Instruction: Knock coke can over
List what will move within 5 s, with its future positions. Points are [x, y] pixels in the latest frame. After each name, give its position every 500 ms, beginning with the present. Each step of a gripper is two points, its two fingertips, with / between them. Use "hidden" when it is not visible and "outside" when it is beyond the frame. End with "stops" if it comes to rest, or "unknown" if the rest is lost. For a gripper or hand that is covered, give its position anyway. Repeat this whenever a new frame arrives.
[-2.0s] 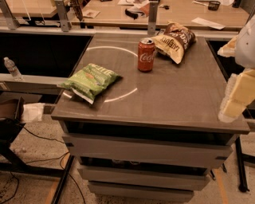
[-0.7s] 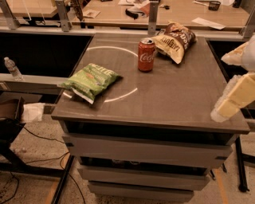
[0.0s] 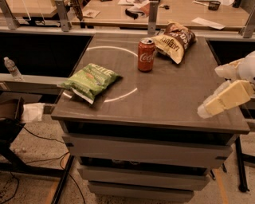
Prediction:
robot gripper: [200, 114]/[216, 70] [195, 111]/[217, 72] [190, 109]/[217, 72] [185, 108]/[215, 73] [179, 104]/[207, 73] [172, 99]/[195, 74] [165, 93]/[184, 70] [164, 85]/[184, 62] [163, 82]/[183, 59] [159, 80]/[179, 57] [150, 76]/[171, 53]

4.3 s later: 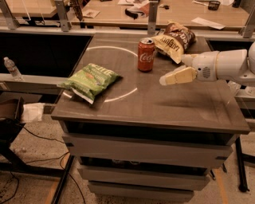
red coke can: [146, 55] [146, 55] [146, 55] [146, 55] [146, 55] [146, 55] [145, 55] [144, 55] [144, 55] [148, 48] [150, 40]
robot gripper: [161, 81]/[182, 58] [153, 78]/[173, 54] [145, 74]/[165, 50] [140, 70]/[159, 47] [140, 66]/[157, 44] [139, 61]/[154, 41] [135, 58]/[150, 40] [133, 56]/[147, 41] [133, 55]/[140, 44] [136, 49]/[143, 35] [139, 47]/[144, 28]

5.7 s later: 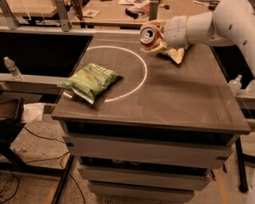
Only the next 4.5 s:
red coke can: [152, 37] [153, 48] [155, 57] [156, 62] [157, 65] [156, 70] [156, 71] [156, 71] [154, 74] [147, 74]
robot gripper: [142, 50]/[142, 27] [150, 63]/[141, 42] [154, 72]/[142, 55] [157, 76]/[144, 58] [159, 79]/[145, 61] [158, 83]/[145, 66] [158, 84]/[144, 67] [160, 85]/[144, 67] [164, 87]/[139, 61] [168, 85]/[140, 45]

